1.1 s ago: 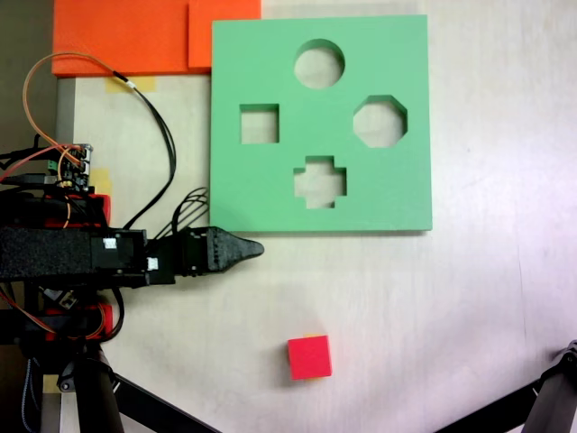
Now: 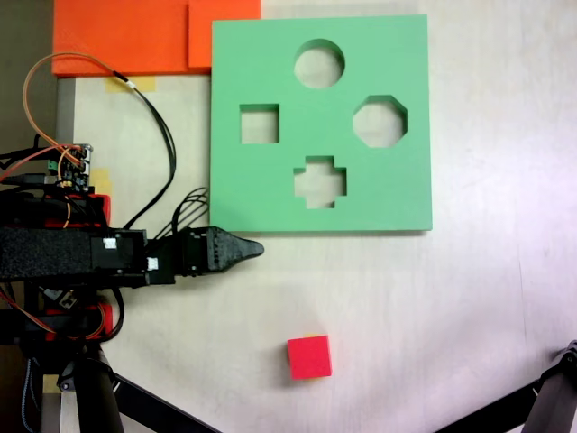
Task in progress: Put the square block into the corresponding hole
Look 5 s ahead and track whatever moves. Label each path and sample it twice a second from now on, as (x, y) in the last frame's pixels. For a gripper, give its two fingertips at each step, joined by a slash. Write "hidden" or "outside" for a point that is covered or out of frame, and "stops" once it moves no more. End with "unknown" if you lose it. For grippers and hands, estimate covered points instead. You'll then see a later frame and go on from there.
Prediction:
red square block: (309, 357) (309, 357) (309, 357) (309, 357) (309, 357) (309, 357) (309, 357) hidden hidden hidden (297, 295)
gripper: (252, 251)/(212, 256) (245, 290)/(212, 271) (241, 300)/(209, 274) (247, 308)/(201, 270) (299, 336)/(219, 269) (329, 361)/(260, 291) (328, 368)/(266, 299) (322, 369)/(267, 305) (292, 345)/(263, 309) (287, 341)/(261, 308) (290, 318)/(258, 286)

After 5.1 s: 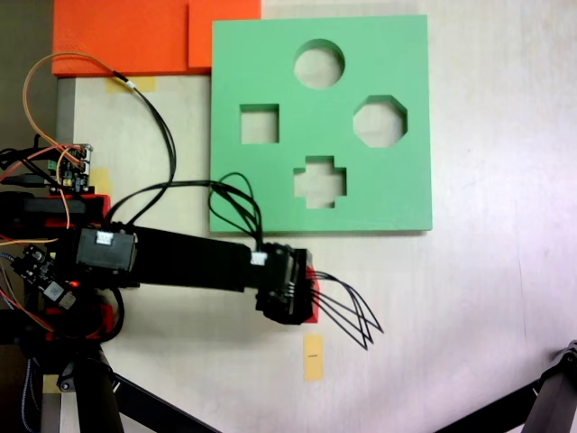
red square block: (297, 295) (279, 211) (262, 128) (258, 113) (257, 115) stops
gripper: (286, 303)/(252, 272) (274, 173)/(230, 163) (270, 139)/(226, 133) (267, 140)/(224, 132) (268, 143)/(226, 135) (289, 149)/(224, 135) (308, 137)/(221, 121) (314, 169)/(229, 165) (281, 287)/(226, 264) (277, 260)/(237, 255) (254, 261)/(216, 258)

